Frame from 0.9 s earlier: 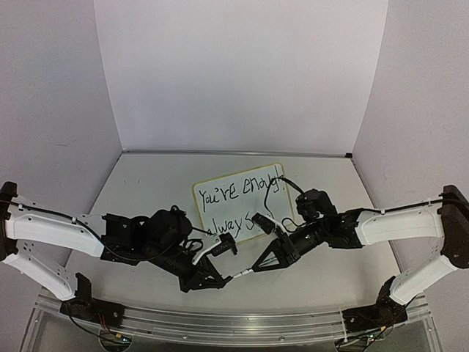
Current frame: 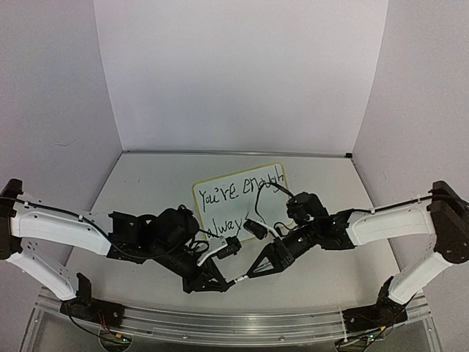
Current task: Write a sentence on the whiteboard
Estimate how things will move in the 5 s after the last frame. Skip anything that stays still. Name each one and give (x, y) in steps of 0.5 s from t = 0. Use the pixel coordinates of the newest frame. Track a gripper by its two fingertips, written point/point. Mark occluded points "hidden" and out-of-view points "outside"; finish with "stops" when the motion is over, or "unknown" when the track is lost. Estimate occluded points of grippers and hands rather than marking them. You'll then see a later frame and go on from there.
white marker pen: (251, 274) (250, 280) (250, 281) (249, 281) (248, 281) (261, 268) (284, 247) (286, 252) (285, 257) stops
black marker cap: (230, 284) (231, 289) (231, 291) (231, 291) (229, 291) (242, 276) (266, 252) stops
left gripper: (226, 290)/(228, 285) (227, 295)/(229, 289) (227, 297)/(229, 291) (226, 297)/(228, 292) (225, 298)/(227, 292) (216, 286)/(218, 280) (203, 264)/(205, 258) (189, 245)/(192, 239) (166, 227)/(168, 220) (143, 214)/(143, 200) (124, 202)/(121, 183)
right gripper: (249, 278)/(246, 274) (247, 284)/(244, 280) (247, 286)/(244, 282) (246, 286)/(243, 282) (244, 286)/(241, 282) (256, 273)/(253, 269) (277, 250)/(276, 246) (287, 245)/(285, 240) (306, 234)/(305, 227) (331, 221)/(333, 208) (352, 210)/(357, 191)

